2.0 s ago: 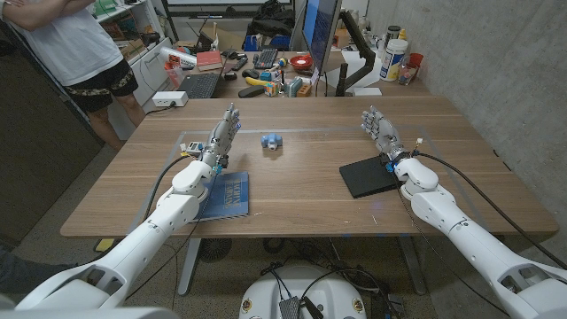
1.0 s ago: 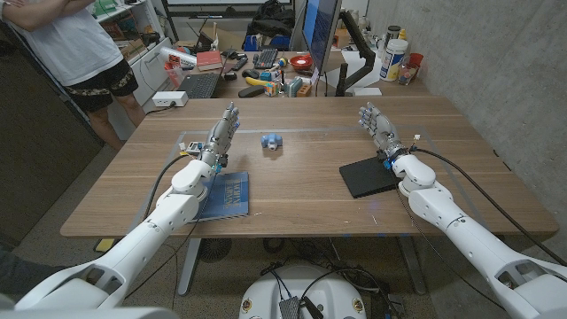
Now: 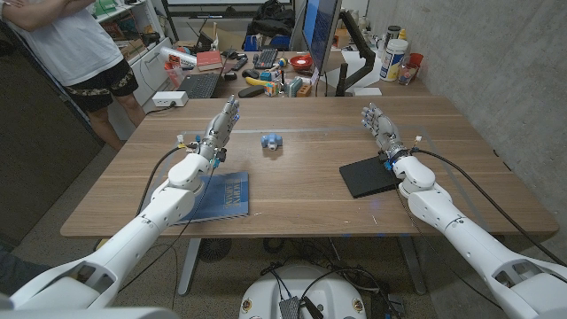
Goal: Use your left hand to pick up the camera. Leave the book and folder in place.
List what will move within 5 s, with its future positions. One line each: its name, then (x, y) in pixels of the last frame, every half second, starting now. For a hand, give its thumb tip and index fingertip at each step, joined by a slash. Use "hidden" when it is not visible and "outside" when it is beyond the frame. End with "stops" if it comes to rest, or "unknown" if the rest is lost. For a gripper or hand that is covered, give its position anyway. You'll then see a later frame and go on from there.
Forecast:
left robot hand: (237, 104)/(233, 96) (239, 97)/(235, 90) (240, 95)/(237, 89) (241, 93)/(240, 87) (242, 90)/(242, 85) (245, 92)/(247, 87) (251, 91)/(251, 87) (257, 90)/(254, 87) (264, 93)/(261, 87) (268, 95)/(262, 87) (271, 100)/(262, 87)

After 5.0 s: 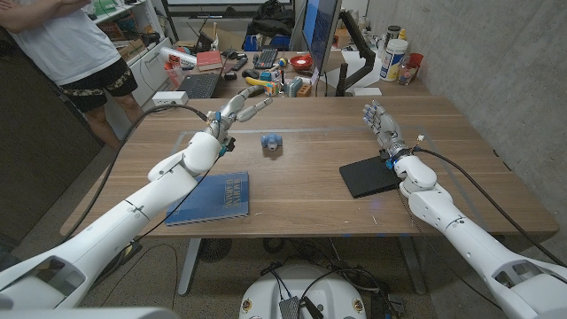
left robot hand: (271, 100)/(262, 87) (275, 101)/(262, 87) (276, 103)/(263, 87) (279, 106)/(265, 89) (281, 110)/(268, 92) (282, 115)/(271, 96) (282, 120)/(273, 99) (282, 123)/(274, 102) (282, 126)/(275, 105) (282, 129)/(276, 108) (281, 133)/(278, 112)

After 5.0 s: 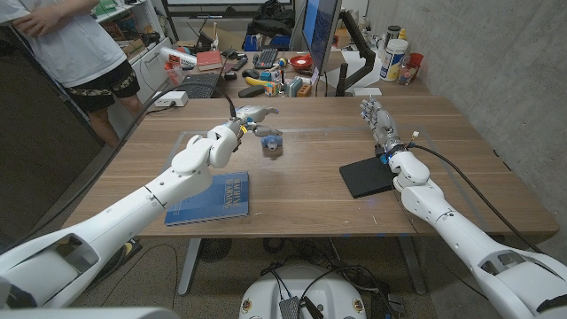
left robot hand: (281, 133)/(278, 112) (276, 136)/(277, 116) (276, 139)/(278, 119) (276, 141)/(278, 121) (276, 144)/(278, 124) (276, 145)/(276, 126) (276, 147)/(275, 127) (275, 147)/(276, 129) stops

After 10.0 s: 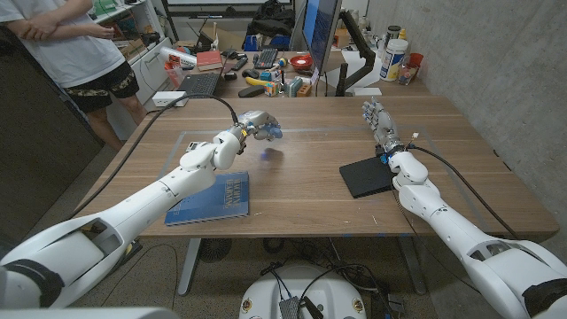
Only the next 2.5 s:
small blue toy camera: (272, 133) (272, 128) (271, 121) (270, 115) (269, 109) (268, 105)
left robot hand: (271, 138)/(279, 127) (270, 133)/(279, 121) (270, 127)/(279, 115) (269, 122)/(277, 109) (268, 116)/(275, 103) (267, 112)/(274, 97)

